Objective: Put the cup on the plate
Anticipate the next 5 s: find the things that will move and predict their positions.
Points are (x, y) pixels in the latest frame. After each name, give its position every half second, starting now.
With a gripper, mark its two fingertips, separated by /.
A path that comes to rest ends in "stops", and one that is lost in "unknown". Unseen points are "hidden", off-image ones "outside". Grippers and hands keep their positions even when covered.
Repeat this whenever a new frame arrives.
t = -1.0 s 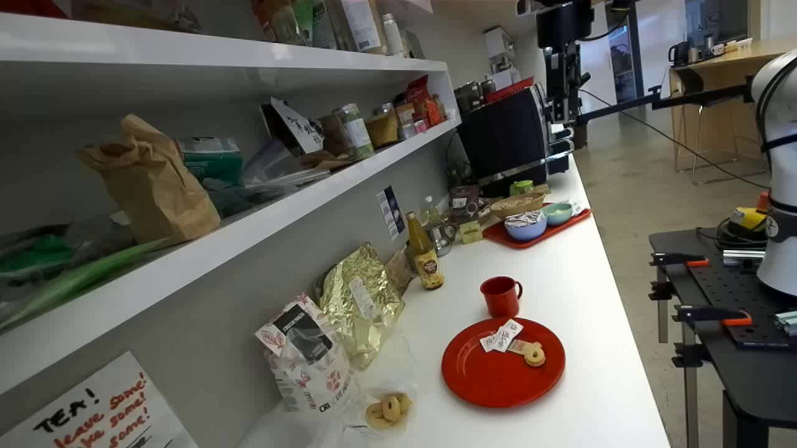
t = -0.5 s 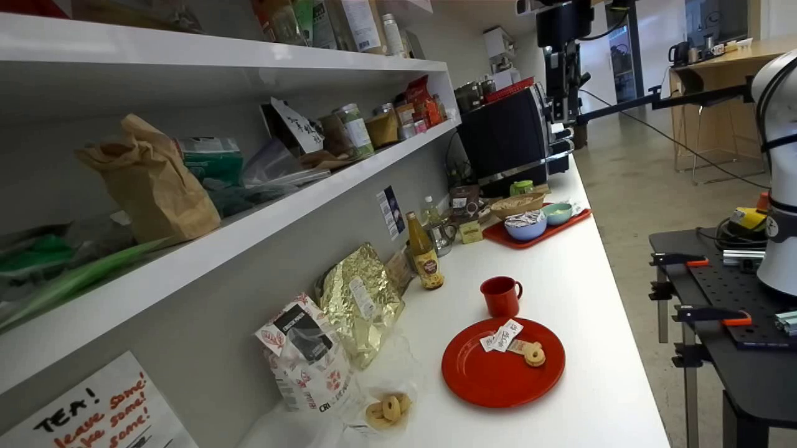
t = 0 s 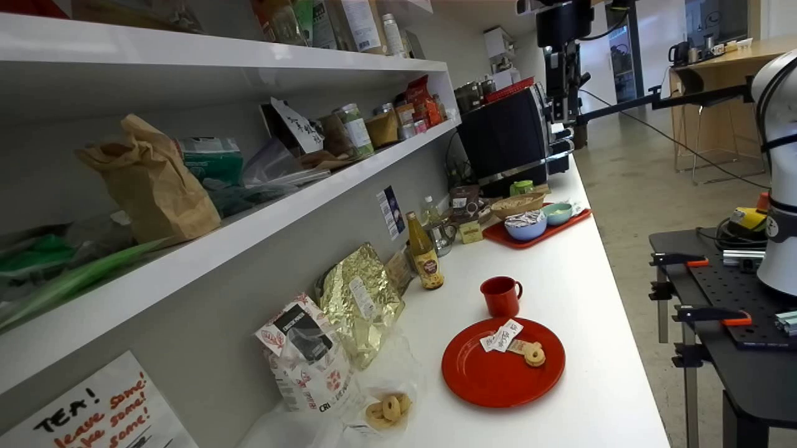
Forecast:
gripper: (569, 110)/(558, 123) (554, 109)/(540, 119) (514, 136)/(496, 143) (501, 178)/(484, 189) (493, 204)/(476, 216) (504, 234)/(489, 251) (513, 243)/(501, 262) (512, 247)/(497, 266) (506, 249)/(490, 268) (511, 258)/(496, 277) (512, 263)/(498, 283)

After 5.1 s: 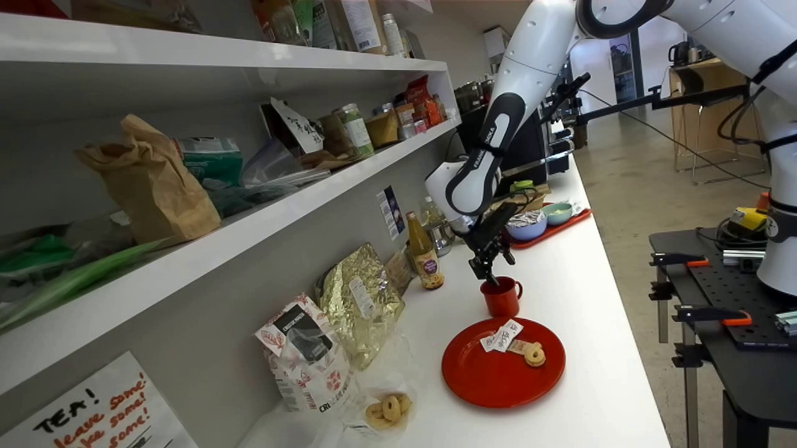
red cup: (501, 296) (501, 296) (501, 297) (492, 297) (478, 299) (480, 316) (488, 335) (497, 344) (491, 347) (489, 351) (492, 355)
gripper: (512, 264)/(498, 285) (515, 276)/(507, 290) (510, 281)/(509, 284) (504, 281)/(503, 284) (476, 274)/(475, 276) (469, 279)/(468, 281) (491, 311)/(491, 314) (500, 322)/(500, 326) (490, 319)/(490, 322) (493, 328)/(492, 331) (492, 329)/(492, 333)

